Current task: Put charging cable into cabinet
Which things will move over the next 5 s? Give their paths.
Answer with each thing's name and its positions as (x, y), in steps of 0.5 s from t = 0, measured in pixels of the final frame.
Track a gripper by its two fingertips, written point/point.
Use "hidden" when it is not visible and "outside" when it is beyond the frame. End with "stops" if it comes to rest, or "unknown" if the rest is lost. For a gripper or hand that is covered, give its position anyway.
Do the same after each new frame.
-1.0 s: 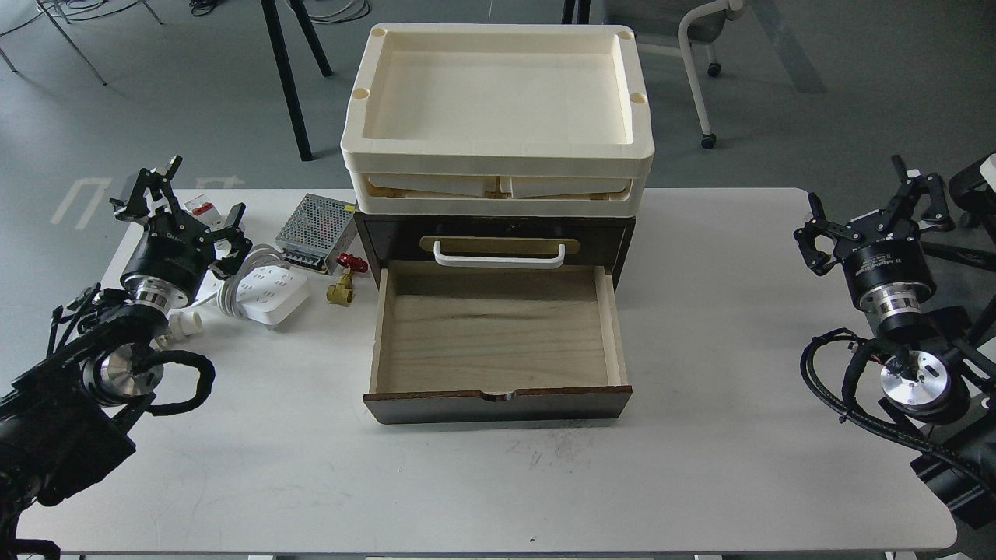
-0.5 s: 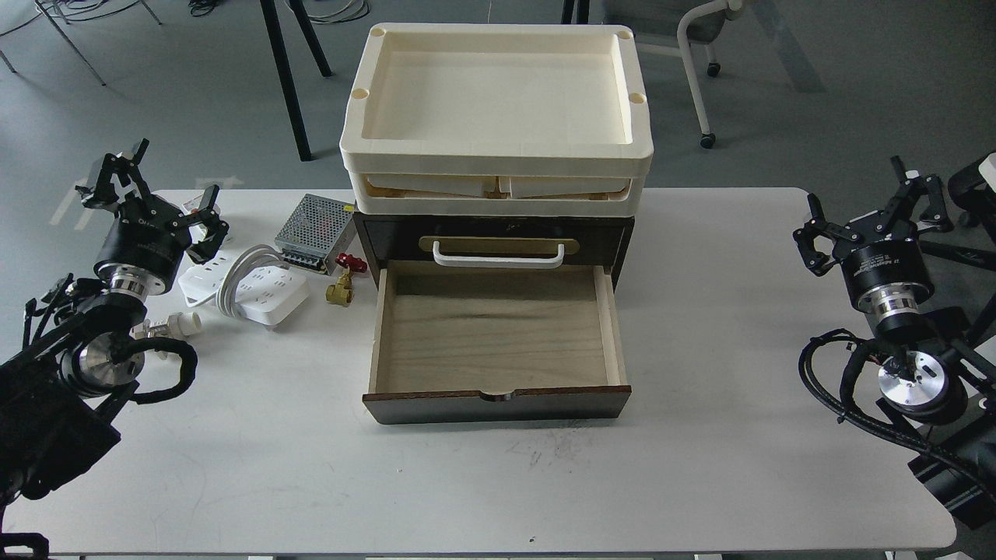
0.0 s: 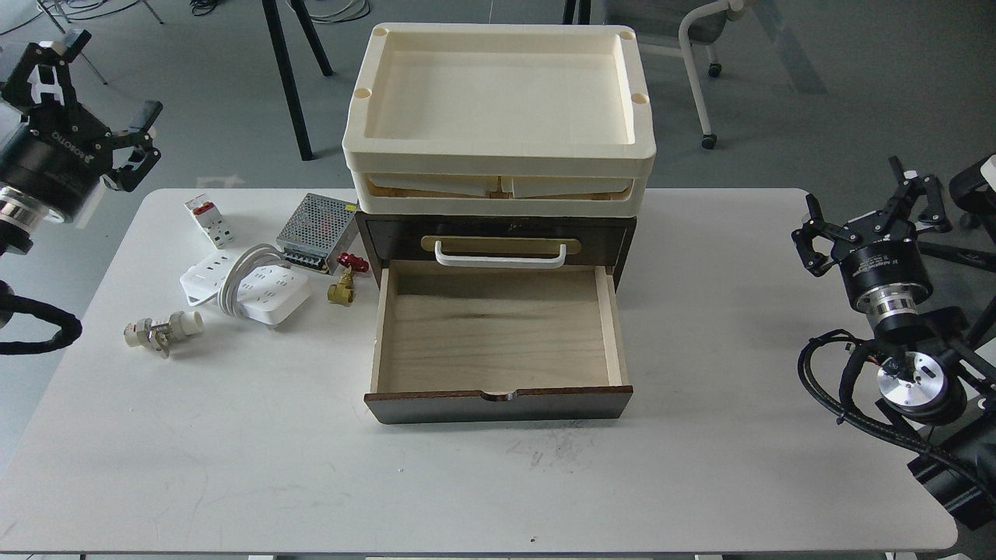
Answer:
white power strip with coiled cable: (246, 286) (246, 286) (246, 286) (245, 285) (243, 279) (251, 260) hidden hidden hidden (601, 150) (525, 335)
robot's left gripper: (95, 55)/(162, 119) (263, 154)/(231, 170) (283, 243)/(237, 229) (259, 265)/(224, 255) (235, 273)/(229, 271) (243, 242)/(238, 241) (142, 162)/(141, 162) outside outside (610, 136)/(610, 134) (529, 333)/(529, 331)

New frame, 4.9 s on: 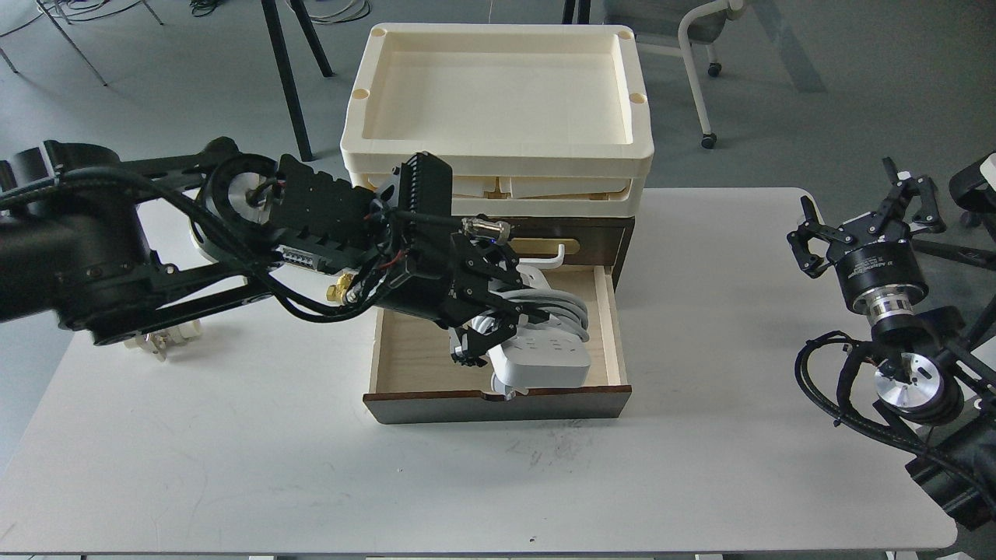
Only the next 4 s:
white power strip with coiled cable: (528, 334) (512, 338) (509, 338) stops
robot's left gripper: (535, 313)/(535, 312) (511, 325)/(511, 322) (496, 318)/(496, 315) (499, 307)/(496, 299) (516, 330)/(496, 277) (572, 108)/(534, 88) outside outside/(190, 11) (158, 89)/(235, 130)

